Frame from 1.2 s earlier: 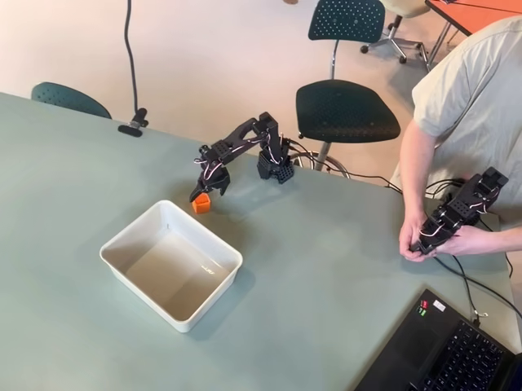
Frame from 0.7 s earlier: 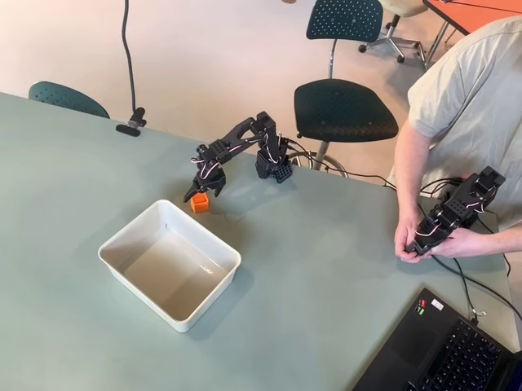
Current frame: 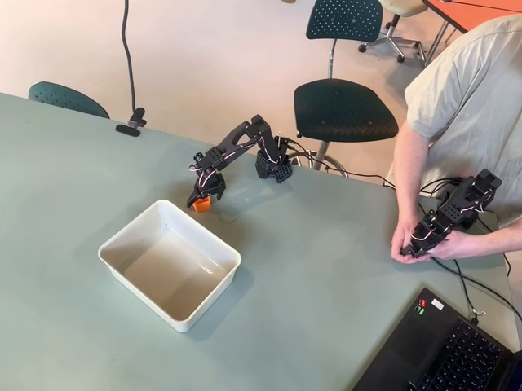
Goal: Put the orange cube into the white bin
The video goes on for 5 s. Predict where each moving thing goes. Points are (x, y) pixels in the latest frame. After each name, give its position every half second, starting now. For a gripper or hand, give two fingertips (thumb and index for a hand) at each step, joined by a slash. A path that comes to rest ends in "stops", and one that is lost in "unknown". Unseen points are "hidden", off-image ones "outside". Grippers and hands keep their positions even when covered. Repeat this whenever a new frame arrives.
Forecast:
orange cube: (201, 204) (204, 203) (206, 202) (204, 199) (193, 187) (176, 169) (174, 205) (171, 230) (165, 256) (157, 291) (157, 291)
black robot gripper: (188, 207)/(219, 200) (191, 208)/(217, 202) (197, 208)/(215, 202) (194, 204)/(212, 199) (181, 190)/(199, 189) (162, 169)/(179, 176) (160, 208)/(177, 212) (158, 233)/(175, 235) (155, 235)/(171, 238) (157, 205)/(172, 215) (183, 175)/(199, 182)
hand on the left: (406, 246)/(412, 261) (406, 246)/(415, 261) (407, 246)/(418, 261) (406, 241)/(415, 255) (413, 230)/(421, 245) (435, 222)/(440, 240) (442, 257)/(451, 277) (447, 278)/(457, 300) (452, 277)/(459, 297) (474, 244)/(476, 261) (495, 208)/(494, 223)
hand on the right: (438, 237)/(418, 257) (438, 238)/(418, 257) (438, 239)/(419, 257) (436, 235)/(417, 253) (437, 231)/(418, 246) (445, 232)/(427, 246) (452, 267)/(431, 283) (457, 289)/(433, 305) (458, 287)/(433, 301) (469, 254)/(443, 268) (485, 218)/(461, 230)

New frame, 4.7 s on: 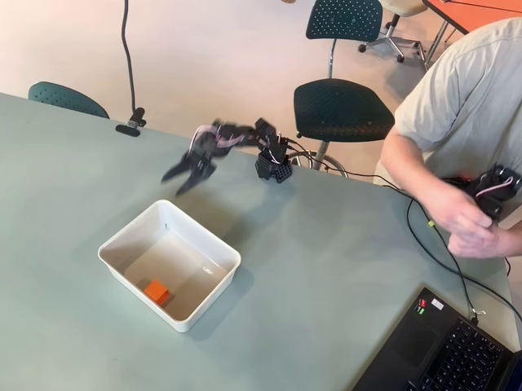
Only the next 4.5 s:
black robot gripper: (162, 182)/(176, 195) (193, 172)/(211, 176) (229, 169)/(242, 172) (234, 191)/(242, 198) (237, 193)/(246, 197) (237, 198)/(249, 197) (239, 202)/(249, 198) (244, 199)/(249, 198) stops
hand on the left: (487, 220)/(488, 236) (499, 201)/(497, 217) (499, 214)/(499, 228) (472, 229)/(480, 244) (469, 228)/(476, 242) (464, 231)/(471, 246) (461, 233)/(467, 248) (461, 229)/(467, 246) (455, 233)/(465, 248) (425, 187)/(425, 201)
hand on the right: (475, 232)/(451, 247) (490, 211)/(467, 221) (490, 220)/(466, 230) (479, 233)/(451, 247) (480, 232)/(458, 244) (477, 233)/(459, 245) (475, 235)/(457, 245) (473, 234)/(456, 245) (472, 235)/(457, 246) (502, 239)/(493, 252)

